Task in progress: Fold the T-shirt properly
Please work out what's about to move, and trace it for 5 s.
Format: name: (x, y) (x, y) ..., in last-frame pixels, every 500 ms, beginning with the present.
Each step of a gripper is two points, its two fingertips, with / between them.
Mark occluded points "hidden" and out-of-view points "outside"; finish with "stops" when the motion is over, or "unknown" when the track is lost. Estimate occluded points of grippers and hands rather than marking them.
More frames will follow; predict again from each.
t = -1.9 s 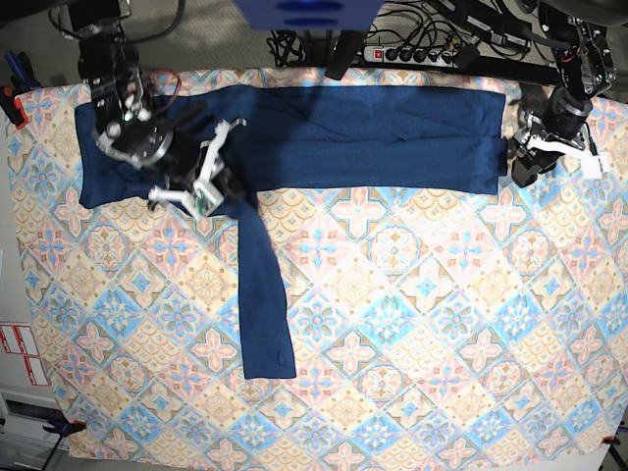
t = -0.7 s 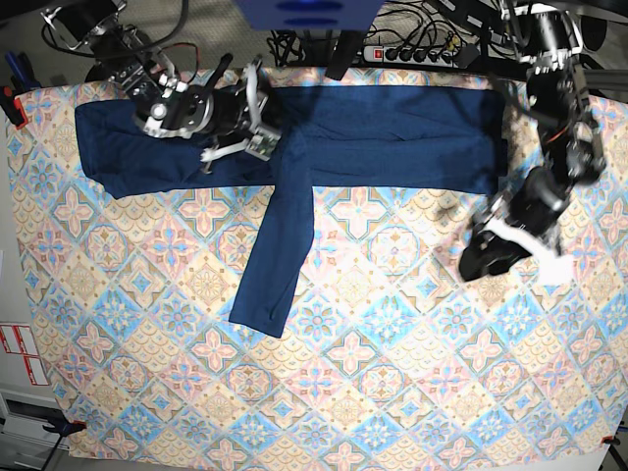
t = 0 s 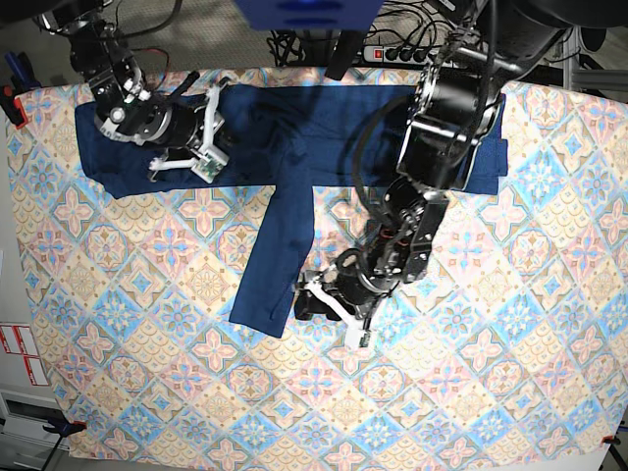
navy blue long-sleeved T-shirt: (286, 154) (286, 154) (290, 152) (293, 149) (296, 147) (294, 142) stops
robot's left gripper: (321, 309)/(295, 307) (296, 290)/(270, 288) (285, 265)/(259, 258) (267, 254)/(266, 253) (341, 243)/(340, 243) (392, 190)/(391, 189) (408, 145)/(407, 145) (447, 144)/(446, 143) (461, 122)/(433, 120) (490, 147)/(455, 156) (448, 153)/(417, 164)
robot's right gripper: (226, 134)/(218, 143) (212, 165)/(202, 173) (215, 172)/(205, 180) (216, 173)/(206, 181) (217, 172)/(208, 180) (218, 172)/(208, 180) (218, 171)/(208, 180) (218, 172)/(208, 180) (218, 171)/(208, 180) (219, 171)/(209, 179) (227, 166)/(217, 174)

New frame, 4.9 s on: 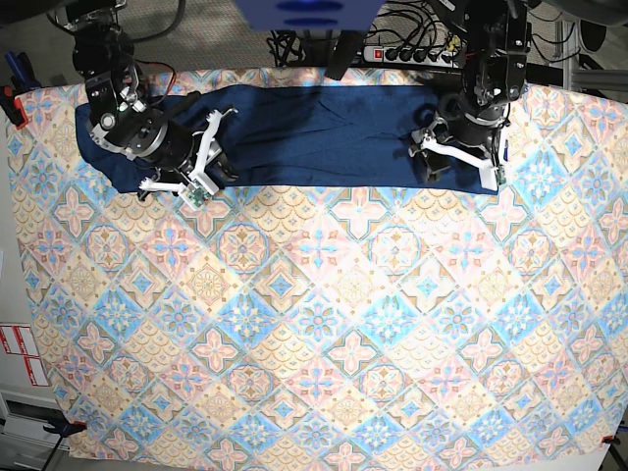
navy blue long-sleeved T-shirt: (292, 139) (292, 139) (292, 139) (292, 139) (292, 139) (292, 139) (292, 139) (292, 139) (292, 139) (296, 140) (312, 143)
robot's left gripper: (453, 161)/(422, 171) (431, 157)/(429, 158) (484, 151)/(483, 151) (498, 183)/(497, 183) (486, 157)/(486, 157) (509, 139)/(485, 152) (517, 160)/(489, 162) (525, 146)/(499, 148) (500, 139)/(474, 140) (482, 139)/(457, 140) (463, 140)/(457, 140)
robot's right gripper: (227, 167)/(217, 175) (226, 168)/(216, 176) (226, 168)/(216, 176) (226, 168)/(216, 176) (226, 167)/(217, 176) (232, 167)/(222, 176) (240, 162)/(231, 171) stops

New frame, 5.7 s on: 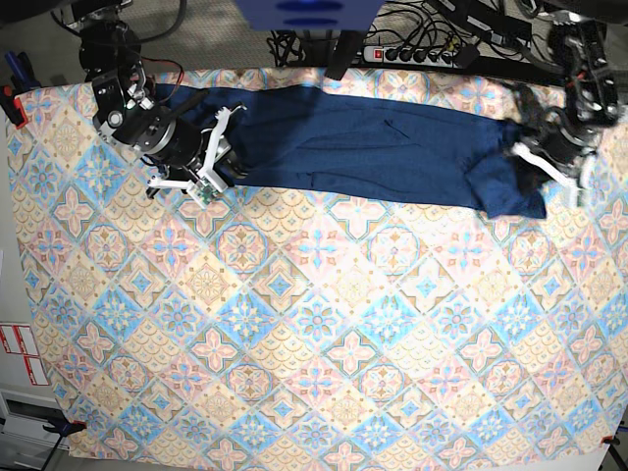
navy blue long-sleeved T-shirt: (336, 147) (305, 143) (286, 140) (290, 141) (291, 141) (291, 141) (291, 141) (291, 141) (291, 141) (294, 141) (303, 141)
robot's left gripper: (517, 182)/(511, 182) (410, 161)/(404, 159) (364, 169)/(358, 167) (364, 166)/(340, 156) (470, 180)/(431, 171) (472, 159)/(436, 154) stops
robot's right gripper: (237, 163)/(227, 171) (235, 166)/(226, 174) (197, 188)/(186, 195) (193, 189)/(183, 196) (169, 186)/(158, 192) (144, 153)/(133, 157) (125, 137)/(115, 139) (129, 122)/(99, 126) (147, 131)/(122, 126) (195, 121)/(172, 124) (213, 107)/(203, 109)

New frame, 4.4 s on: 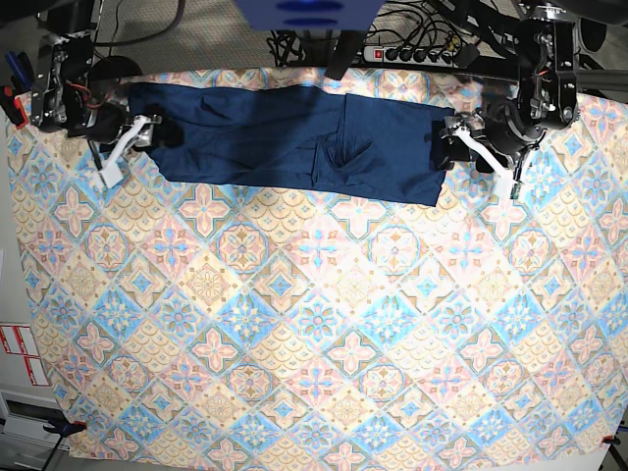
navy blue long-sleeved T-shirt: (291, 141) (301, 141) (305, 145) (304, 151) (303, 158) (315, 156) (327, 154) stops
robot's left gripper: (469, 162)/(434, 158) (469, 162)/(434, 158) (469, 163)/(434, 158) (446, 165)/(411, 162) (451, 165)/(415, 162) (451, 165)/(416, 162) (452, 165)/(416, 162) (451, 164)/(416, 162) (451, 164)/(416, 161) (449, 180)/(411, 174) (477, 172)/(440, 169)
robot's right gripper: (182, 123)/(157, 126) (216, 112)/(195, 118) (192, 132)/(191, 132) (163, 182)/(162, 182) (238, 170)/(236, 171) (300, 143)/(298, 145) (324, 153)/(323, 155) (336, 141)/(333, 154) (289, 193)/(280, 211) (279, 170)/(275, 179) (319, 136)/(318, 144)

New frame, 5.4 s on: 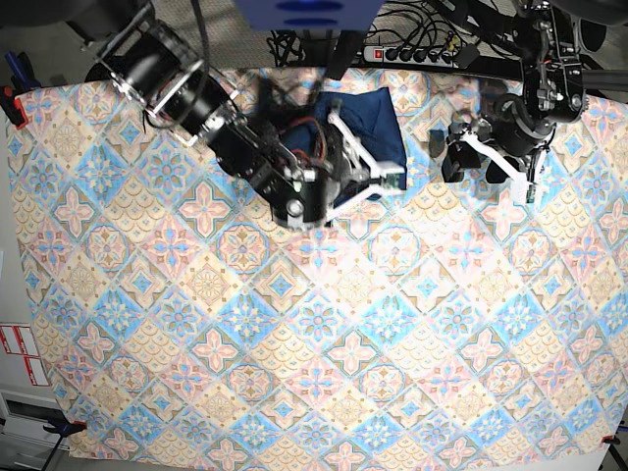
navy blue long-sleeved T-shirt: (330, 153) (330, 153) (330, 154) (329, 155) (340, 153) (347, 151) (348, 151) (348, 150) (338, 156) (328, 162) (328, 162)
robot's left gripper: (479, 174)/(442, 171) (455, 161)/(418, 152) (382, 146)/(348, 126) (370, 129)/(342, 117) (409, 133)/(406, 132) (409, 121)/(384, 110) (456, 129)/(424, 116) (428, 110)/(396, 95) (413, 109)/(382, 94) (371, 111)/(341, 90) (388, 102)/(372, 90)
robot's right gripper: (341, 148)/(341, 156) (314, 228)/(310, 236) (261, 213)/(257, 220) (257, 216)/(253, 223) (257, 210)/(253, 217) (281, 198)/(277, 205) (337, 190)/(335, 199) (348, 175)/(346, 182) (323, 187)/(320, 199) (280, 241)/(276, 253) (269, 213)/(264, 224)

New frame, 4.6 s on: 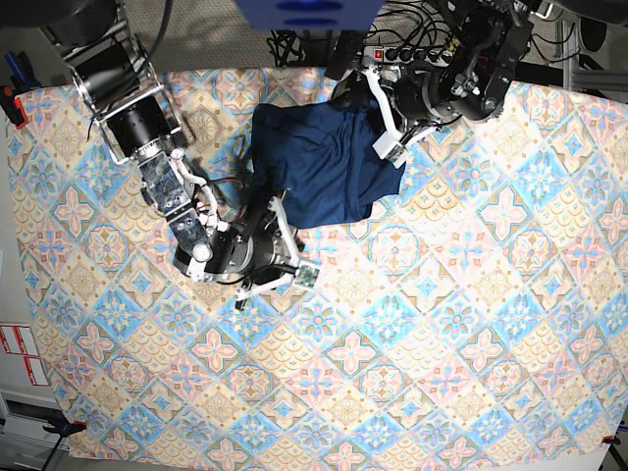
navy blue long-sleeved T-shirt: (327, 163) (328, 162) (331, 158) (332, 152) (328, 154) (321, 156) (312, 159) (293, 164) (281, 177) (283, 198) (286, 214)
robot's left gripper: (367, 109)/(338, 88) (388, 98)/(379, 90) (397, 111)/(388, 104) (404, 113)/(396, 108) (391, 117)/(382, 110) (356, 98)/(356, 97) (377, 109)/(377, 109) (358, 141)/(358, 141) (342, 203)/(342, 203) (332, 246)/(332, 246) (450, 234)/(449, 234)
robot's right gripper: (286, 241)/(281, 253) (273, 212)/(268, 224) (281, 153)/(277, 164) (269, 119)/(268, 131) (251, 191)/(245, 203) (285, 224)/(285, 224) (283, 206)/(283, 206) (238, 168)/(238, 169) (195, 185)/(195, 186) (234, 153)/(234, 154) (289, 185)/(289, 185)

